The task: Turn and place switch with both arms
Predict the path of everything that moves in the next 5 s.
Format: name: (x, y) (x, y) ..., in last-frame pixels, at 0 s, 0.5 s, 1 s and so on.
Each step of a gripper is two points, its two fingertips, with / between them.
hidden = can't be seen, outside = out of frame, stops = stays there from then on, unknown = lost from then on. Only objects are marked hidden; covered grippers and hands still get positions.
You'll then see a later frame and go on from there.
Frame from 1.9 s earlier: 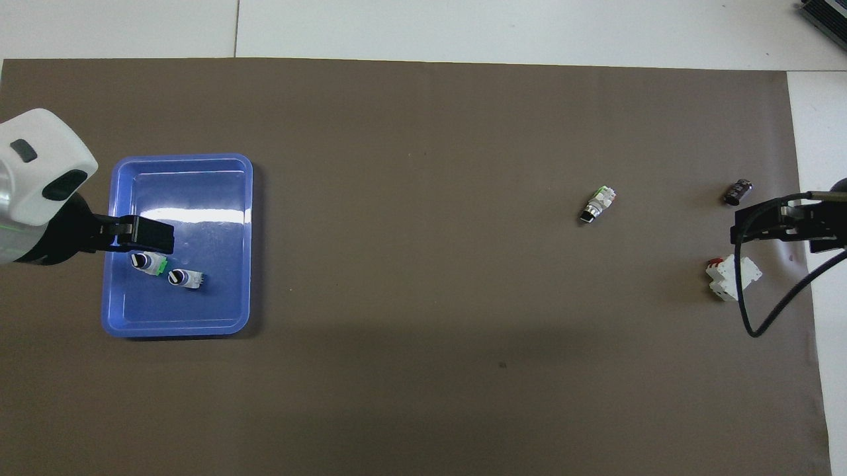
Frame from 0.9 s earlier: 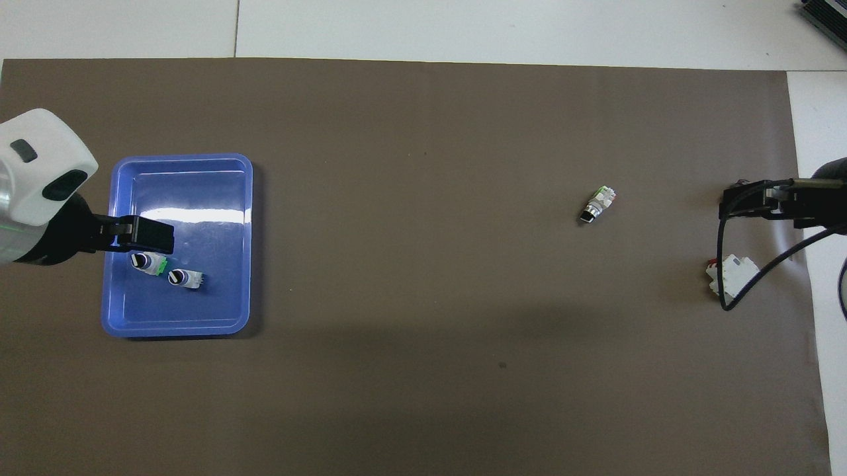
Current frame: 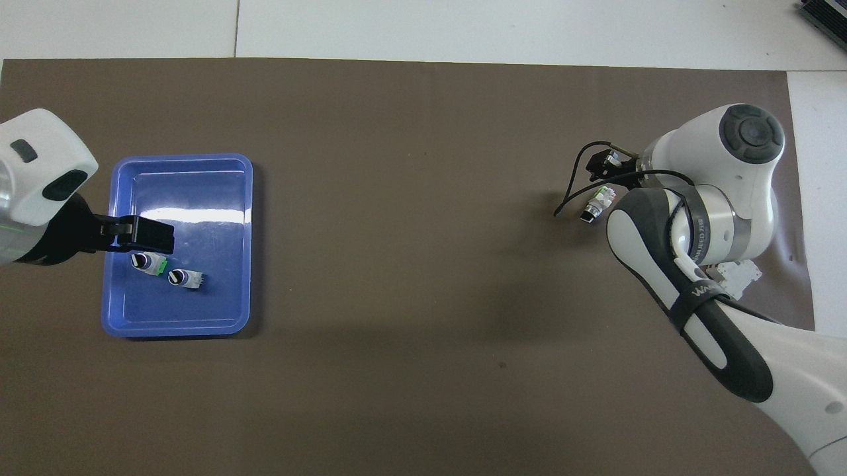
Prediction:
white and green rotary switch with black knob: (598, 204) (598, 204) (598, 204) (598, 204) (602, 205) (598, 197) (551, 191) (448, 191) (408, 199) (400, 209) (400, 209)
robot's left gripper: (166, 244)/(93, 244) (166, 244)/(93, 244) (166, 244)/(93, 244) (166, 244)/(93, 244) (166, 244)/(93, 244) (171, 247)/(101, 248) (223, 224)/(170, 256) (290, 197)/(259, 245) (331, 187)/(313, 229) (380, 191)/(364, 228) (382, 195)/(370, 224)
robot's right gripper: (634, 202)/(593, 177) (615, 215)/(578, 188) (612, 215)/(576, 188) (610, 213)/(581, 191) (607, 206)/(595, 195) (616, 204)/(604, 187) (525, 209)/(520, 183) (406, 211)/(405, 183) (402, 220)/(401, 194) (396, 225)/(394, 198) (396, 225)/(394, 198)

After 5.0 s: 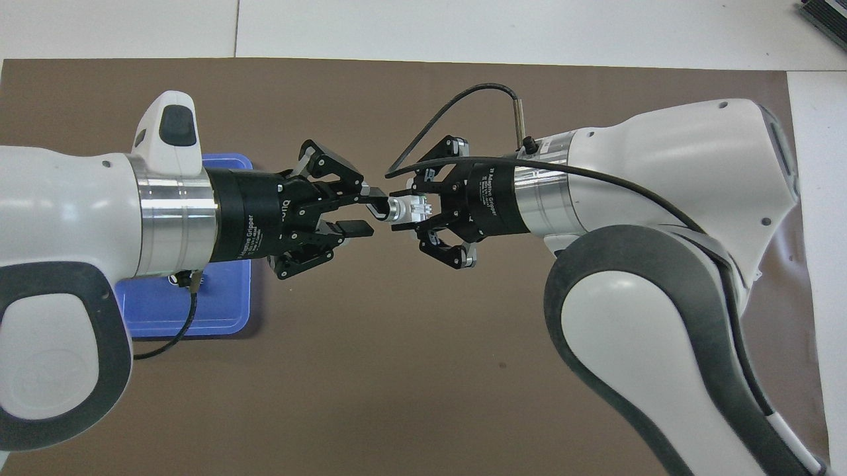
white and green rotary switch with black knob: (400, 209) (400, 209) (401, 209) (400, 210) (395, 208) (390, 209) (383, 208) (354, 198) (316, 197) (254, 224) (193, 243)
robot's left gripper: (382, 194)/(369, 224) (386, 201)/(379, 217) (385, 206)/(382, 213) (383, 205)/(381, 214) (378, 200)/(380, 208) (368, 200)/(372, 207) (360, 198)/(365, 204) (347, 194)/(352, 199) (296, 196)/(300, 201) (218, 223)/(221, 229) (174, 239)/(175, 245)
robot's right gripper: (396, 225)/(394, 198) (397, 224)/(395, 198) (398, 224)/(396, 197) (397, 225)/(395, 199) (394, 222)/(393, 196) (387, 224)/(385, 198) (381, 222)/(379, 196) (388, 225)/(385, 190) (447, 250)/(423, 180) (575, 226)/(524, 192) (683, 208)/(621, 197)

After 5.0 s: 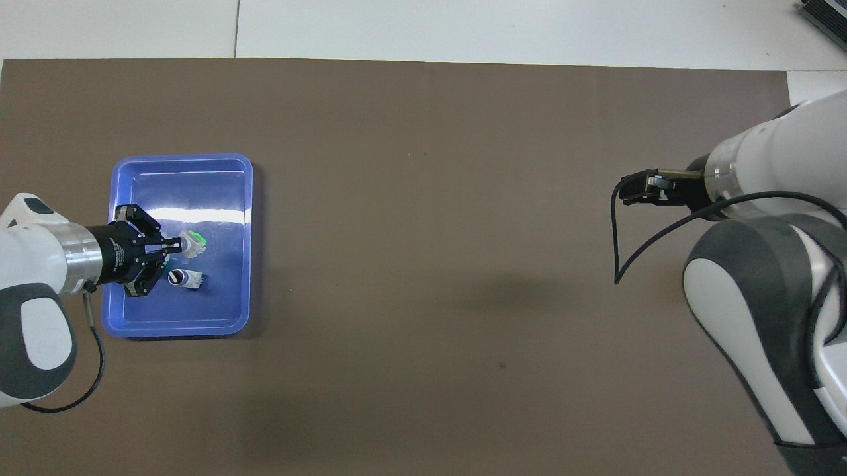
white and green rotary switch with black knob: (188, 245) (198, 239) (208, 204) stops
robot's left gripper: (173, 240)/(174, 245) (175, 231)/(169, 248) (159, 197)/(133, 222) (165, 202)/(125, 215) (235, 241)/(190, 245) (173, 226)/(125, 225) (147, 225)/(101, 223) (126, 210)/(78, 211) (86, 199)/(34, 203) (87, 186)/(10, 191) (93, 183)/(17, 188)
robot's right gripper: (691, 207)/(629, 197) (817, 213)/(742, 202) (821, 226)/(746, 215) (826, 242)/(749, 232) stops

